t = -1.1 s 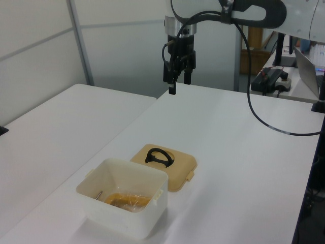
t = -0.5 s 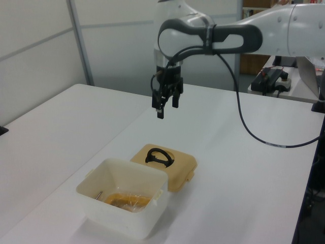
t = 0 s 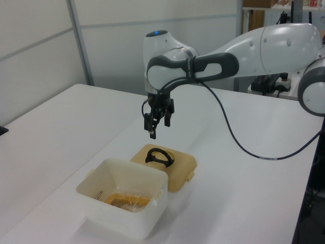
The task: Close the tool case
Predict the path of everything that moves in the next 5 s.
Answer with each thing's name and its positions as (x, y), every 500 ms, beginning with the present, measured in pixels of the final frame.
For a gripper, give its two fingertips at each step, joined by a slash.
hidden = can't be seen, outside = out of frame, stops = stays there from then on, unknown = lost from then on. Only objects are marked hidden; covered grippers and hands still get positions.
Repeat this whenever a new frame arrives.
tan case lid with black handle: (161, 167) (161, 167) (161, 167) (161, 167) (160, 162) (162, 149) (165, 137) (154, 143) (143, 155) (136, 166) (129, 175)
gripper: (168, 126)/(154, 137) (163, 140)/(150, 153) (165, 145)/(152, 158) (164, 151)/(157, 159) (161, 153)/(160, 154) (167, 132)/(165, 134) (168, 120)/(167, 122) (156, 126)/(154, 128) (145, 138)/(143, 140) (138, 148)/(136, 150) (131, 157)/(129, 159)

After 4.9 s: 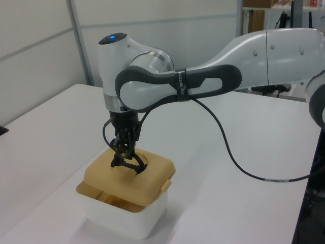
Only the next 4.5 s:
tan case lid with black handle: (129, 175) (126, 179) (125, 182) stops
gripper: (131, 155)/(130, 157) (128, 160)/(126, 162) (128, 162)/(121, 169) (131, 153)/(114, 170) (146, 134)/(130, 152) (177, 99)/(165, 115) (195, 88)/(184, 101) (201, 87)/(190, 100) stops

